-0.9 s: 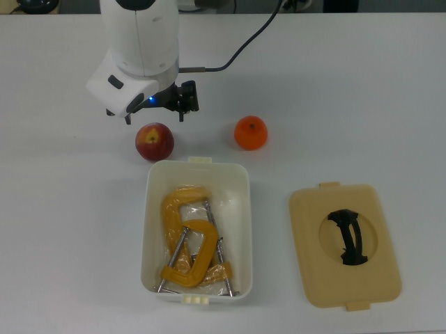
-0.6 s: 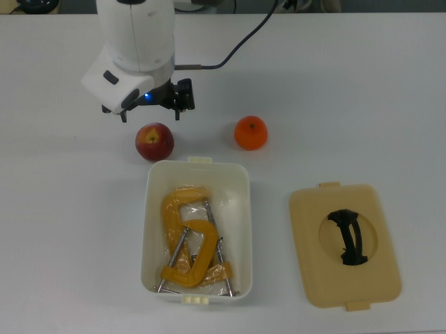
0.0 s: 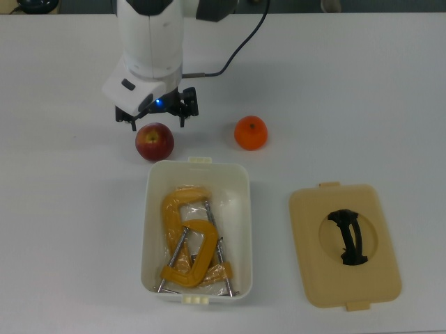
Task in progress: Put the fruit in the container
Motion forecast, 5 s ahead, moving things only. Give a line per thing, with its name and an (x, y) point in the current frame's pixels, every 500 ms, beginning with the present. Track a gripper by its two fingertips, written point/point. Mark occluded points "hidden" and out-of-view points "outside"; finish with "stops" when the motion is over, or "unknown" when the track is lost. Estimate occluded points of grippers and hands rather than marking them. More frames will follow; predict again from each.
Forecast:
red apple: (155, 142) (154, 142) (151, 143) (152, 122) (170, 122) (193, 165) (191, 197) (176, 202) stops
gripper: (137, 127)/(180, 124) (134, 138)/(174, 133) (133, 143)/(168, 138) (131, 122)/(169, 117) (147, 114)/(192, 110) (172, 161)/(216, 159) (171, 172)/(218, 173) (173, 117)/(220, 115) (217, 106)/(255, 93) (230, 123)/(264, 109) (232, 134)/(258, 124)

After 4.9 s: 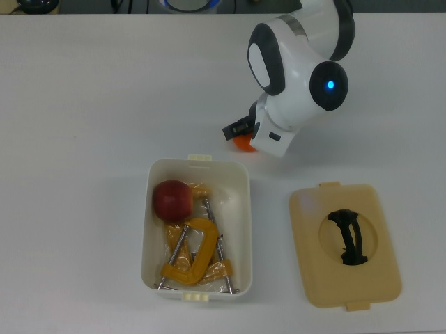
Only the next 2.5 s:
orange mandarin: (249, 135) (254, 134) (210, 138) (194, 180) (189, 190) (218, 199)
gripper: (232, 134)/(258, 124) (235, 133)/(263, 124) (192, 133)/(231, 130) (176, 182)/(215, 185) (170, 181)/(208, 186) (157, 139)/(204, 146)

